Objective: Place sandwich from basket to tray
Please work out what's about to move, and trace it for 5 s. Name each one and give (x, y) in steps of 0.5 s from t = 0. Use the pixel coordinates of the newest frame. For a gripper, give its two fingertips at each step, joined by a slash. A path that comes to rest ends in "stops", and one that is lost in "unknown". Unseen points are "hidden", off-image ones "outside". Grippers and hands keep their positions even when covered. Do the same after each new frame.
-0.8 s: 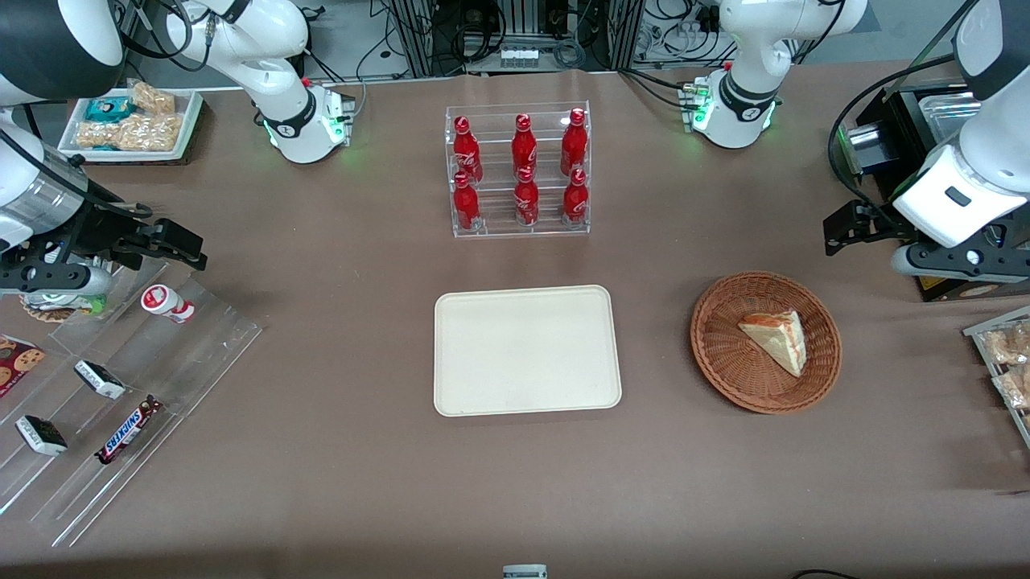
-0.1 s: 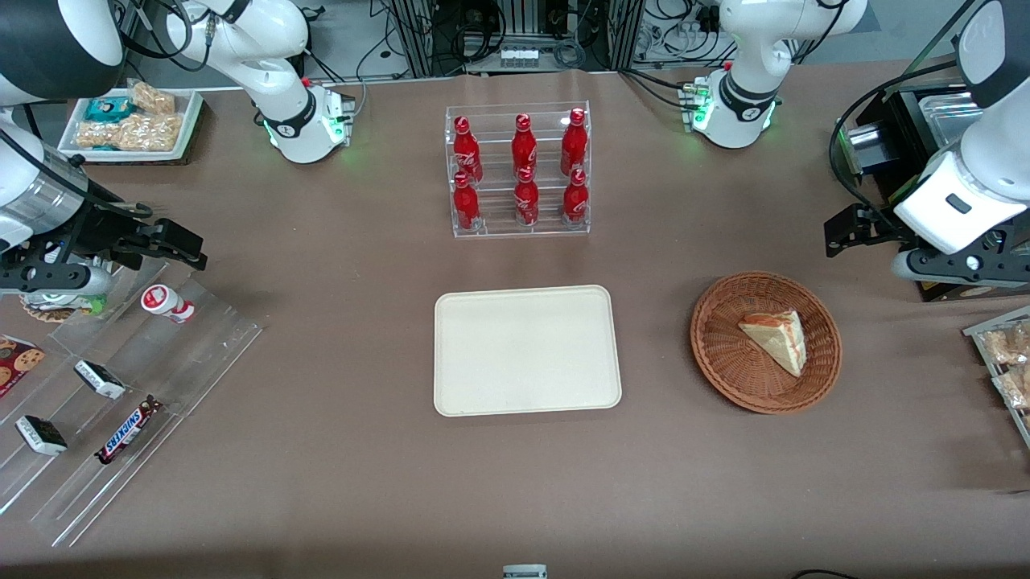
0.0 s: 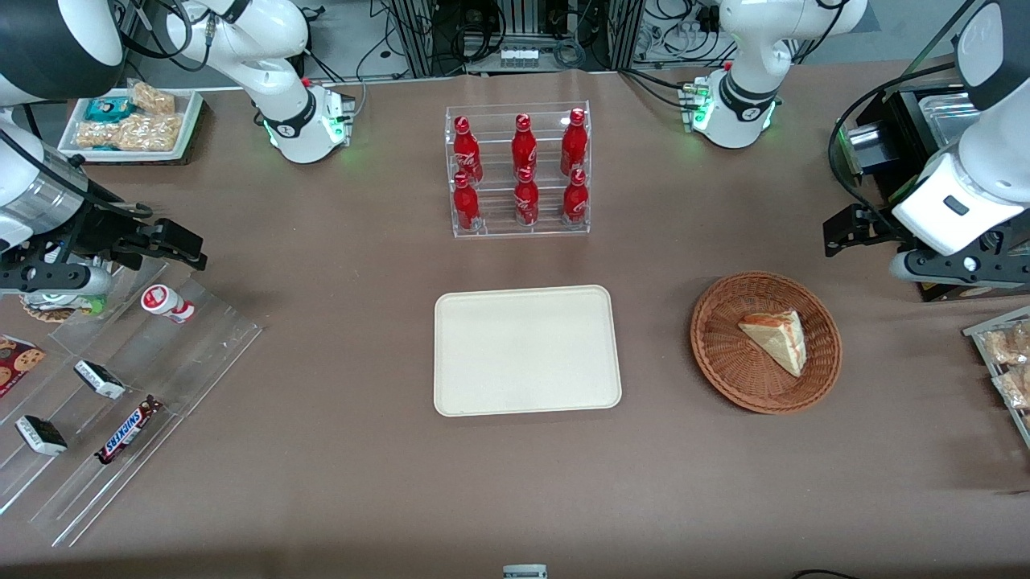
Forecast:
triangular sandwich: (777, 339) (777, 339) (777, 339) (777, 339) (777, 339) (782, 344) (760, 354) (643, 371) (552, 360) (528, 354) (526, 355)
gripper: (829, 251)/(896, 256) (801, 270)/(860, 274) (772, 303)/(821, 302) (773, 325)/(808, 301) (776, 337)/(800, 306) (778, 338)/(788, 324) (771, 344)/(776, 338) (634, 356)/(640, 353) (542, 340)/(549, 339) (523, 338)/(537, 337) (533, 341)/(581, 333)

